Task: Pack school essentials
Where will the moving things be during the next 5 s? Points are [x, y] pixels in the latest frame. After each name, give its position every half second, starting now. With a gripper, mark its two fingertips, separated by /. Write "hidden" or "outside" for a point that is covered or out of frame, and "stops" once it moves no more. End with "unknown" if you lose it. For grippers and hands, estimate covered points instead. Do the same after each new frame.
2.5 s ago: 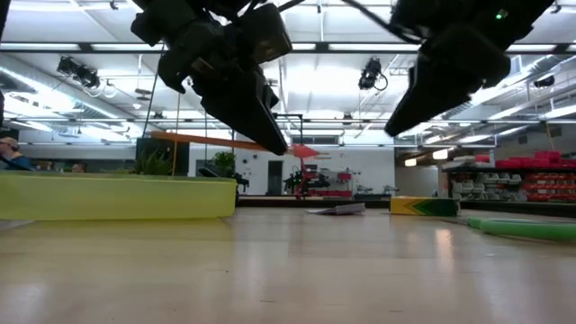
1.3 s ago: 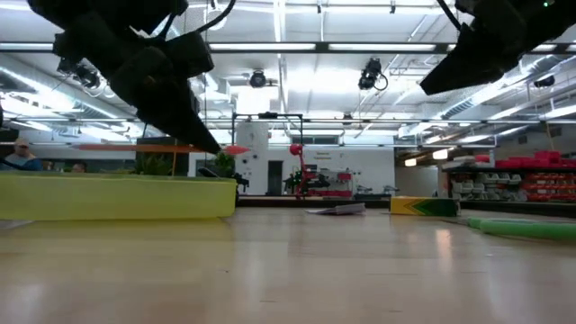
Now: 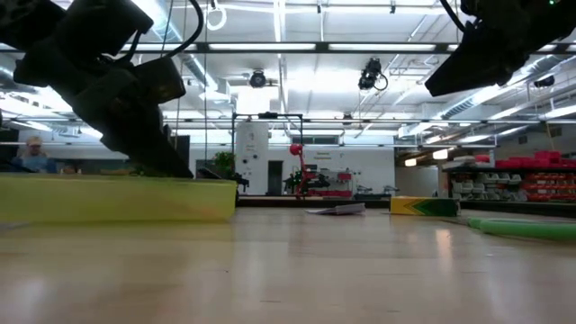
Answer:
yellow plastic pencil case: [112, 198] [112, 198] [114, 198] [118, 198] [123, 199] stops
robot's left gripper: [192, 178]/[190, 176] [177, 182]/[174, 180] [131, 192]/[126, 193] [127, 193]/[125, 193] [149, 185]/[148, 184] [145, 187]/[142, 187] [152, 184]/[149, 184] [159, 182]/[156, 182] [164, 179]/[161, 179] [169, 177]/[165, 177] [170, 176]/[166, 176]
robot's right gripper: [426, 89]/[430, 95] [428, 91]/[432, 98] [429, 96]/[433, 102] [429, 96]/[433, 102] [429, 96]/[433, 102] [428, 95]/[432, 101] [426, 97]/[431, 105] [417, 146]/[426, 149] [407, 175]/[421, 175] [418, 191]/[436, 187] [423, 194]/[439, 193]

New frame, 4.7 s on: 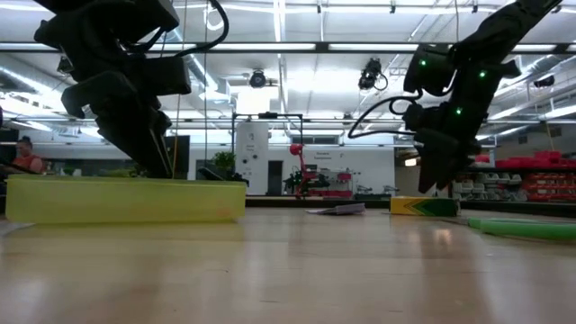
yellow and green crayon box: [425, 206] [425, 206] [425, 206] [427, 206] [425, 206] [423, 206] [421, 205] [392, 175] [370, 151] [358, 136] [349, 125]
robot's left gripper: [170, 176]/[166, 176] [170, 176]/[166, 176] [170, 176]/[166, 176] [169, 176]/[165, 176] [169, 177]/[165, 176] [168, 177]/[164, 177] [167, 178]/[162, 178] [162, 181]/[157, 181] [168, 159]/[163, 158] [171, 145]/[164, 142] [157, 112]/[148, 105]
robot's right gripper: [422, 193]/[439, 191] [425, 195]/[438, 194] [426, 195]/[437, 194] [435, 216]/[445, 210] [435, 215]/[445, 212] [436, 215]/[443, 212] [435, 212]/[441, 209] [404, 180]/[411, 183] [384, 157]/[390, 164] [372, 140]/[377, 154] [365, 126]/[371, 147]

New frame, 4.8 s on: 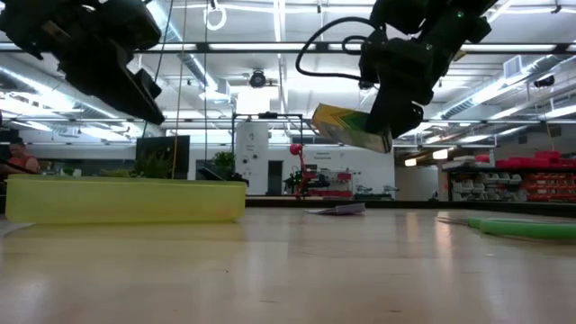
yellow and green crayon box: [352, 128] [344, 120] [284, 103] [227, 108] [173, 118] [155, 150] [164, 171] [175, 182] [180, 193] stops
robot's left gripper: [163, 124]/[155, 118] [147, 94]/[138, 85] [135, 64]/[126, 53] [123, 46]/[113, 34] [116, 40]/[107, 27] [115, 46]/[106, 33] [114, 51]/[105, 38] stops
robot's right gripper: [367, 130]/[373, 149] [358, 120]/[365, 142] [301, 106]/[308, 124] [242, 108]/[251, 124] [192, 125]/[201, 140] [177, 167]/[182, 175] [189, 181]/[188, 183] [203, 188]/[194, 187] [205, 192]/[198, 186] [215, 159]/[208, 153] [262, 163]/[267, 162]

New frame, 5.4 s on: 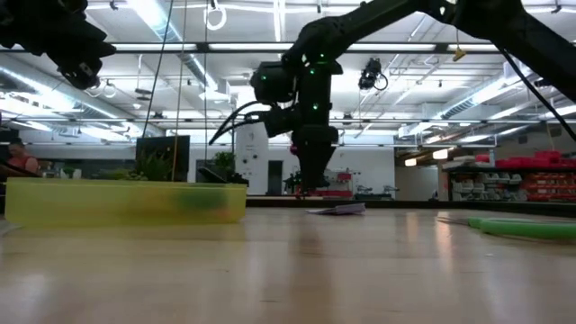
purple sticky note pad: [337, 210] [339, 210] [335, 210] [331, 210] [330, 210] [329, 209] [328, 207] [326, 201] [322, 195] [316, 201] [313, 209]
robot's right gripper: [311, 189]/[305, 187] [326, 207]/[310, 206] [331, 211]/[307, 208] [342, 205]/[308, 204] [350, 203]/[312, 202] [349, 214]/[309, 212] [347, 215]/[307, 212] [343, 215]/[307, 212] [338, 214]/[310, 212] [337, 213]/[308, 209] [328, 206]/[302, 201]

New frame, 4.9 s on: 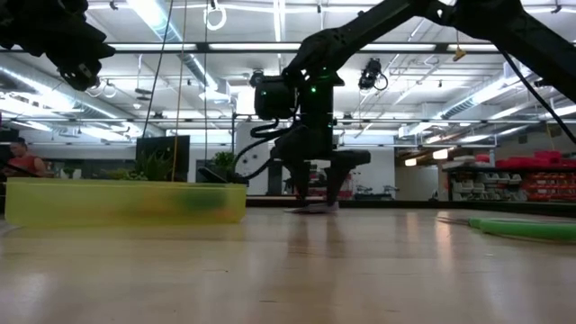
robot's right gripper: [329, 206]/[303, 201] [322, 207]/[299, 201] [324, 208]/[299, 201] [310, 195]/[287, 188] [302, 188]/[286, 187] [307, 204]/[294, 206] [323, 209]/[311, 210] [328, 207]/[314, 212] [336, 202]/[307, 201] [332, 201]/[296, 194] [341, 207]/[300, 203]

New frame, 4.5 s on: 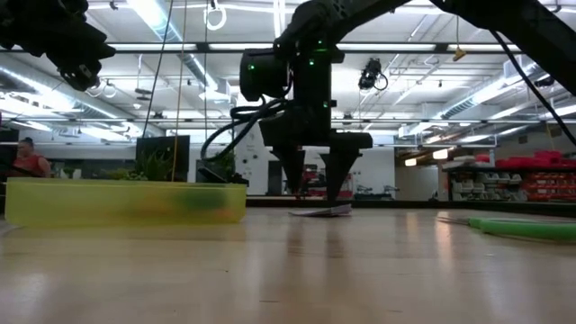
purple sticky note pad: [322, 211] [319, 211] [315, 211] [309, 205] [301, 195] [305, 193] [307, 195] [309, 200] [314, 210] stops
robot's right gripper: [332, 201]/[296, 194] [341, 207]/[300, 203] [333, 218]/[292, 212] [331, 219]/[294, 216] [317, 214]/[290, 212] [317, 212]/[293, 210] [320, 211]/[301, 209] [321, 210]/[301, 209] [319, 204]/[303, 204] [312, 204]/[300, 201] [305, 212]/[293, 204]

